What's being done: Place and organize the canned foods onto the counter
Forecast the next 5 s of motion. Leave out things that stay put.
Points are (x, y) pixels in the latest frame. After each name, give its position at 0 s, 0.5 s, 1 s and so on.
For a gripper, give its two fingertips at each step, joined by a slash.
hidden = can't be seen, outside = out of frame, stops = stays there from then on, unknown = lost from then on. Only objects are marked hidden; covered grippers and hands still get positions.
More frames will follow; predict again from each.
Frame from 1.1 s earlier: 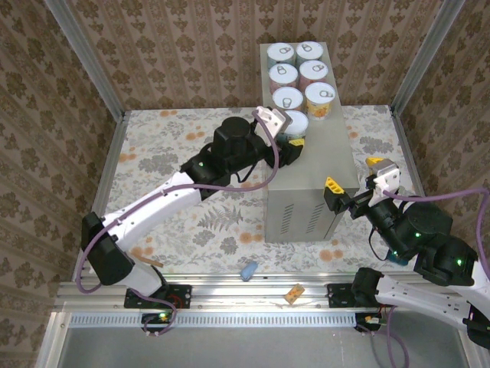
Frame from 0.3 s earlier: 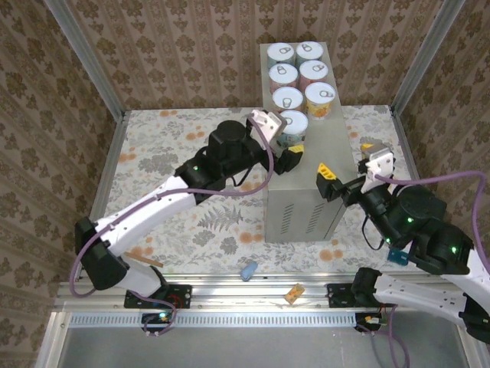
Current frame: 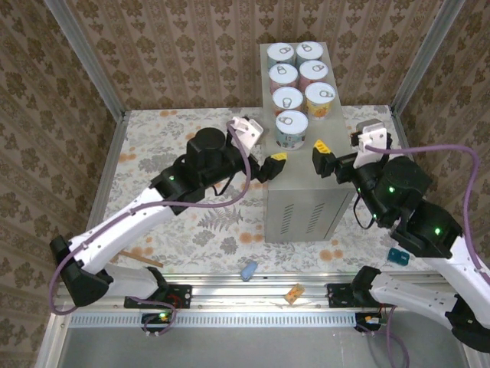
robot's left gripper: (258, 129)/(283, 154) (242, 129)/(267, 150) (244, 131)/(269, 151) (242, 130)/(267, 150) (242, 131)/(267, 151) (242, 131)/(266, 151) (242, 132)/(267, 152) (243, 132)/(267, 152) (231, 131)/(257, 149) (169, 148)/(200, 153) (137, 183)/(166, 179)
robot's right gripper: (320, 140)/(360, 129) (322, 126)/(359, 120) (341, 115)/(376, 116) (340, 112)/(373, 115) (336, 112)/(368, 114) (335, 112)/(366, 115) (333, 111)/(364, 114) (336, 111)/(367, 113) (351, 111)/(387, 114) (371, 142)/(406, 151) (362, 168)/(391, 177)

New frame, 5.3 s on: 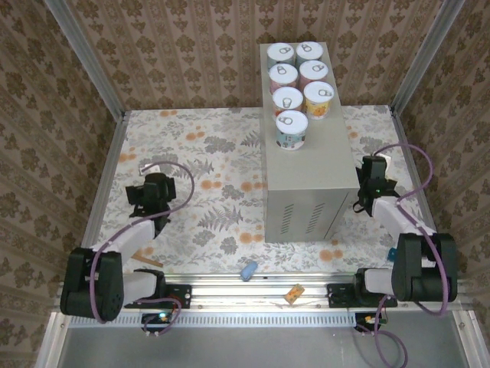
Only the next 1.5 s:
robot's left gripper: (134, 186)/(162, 181) (134, 181)/(161, 175) (139, 172)/(166, 169) (142, 176)/(169, 173)
robot's right gripper: (356, 172)/(383, 182) (353, 167)/(379, 178) (338, 168)/(364, 173) (333, 168)/(360, 170)

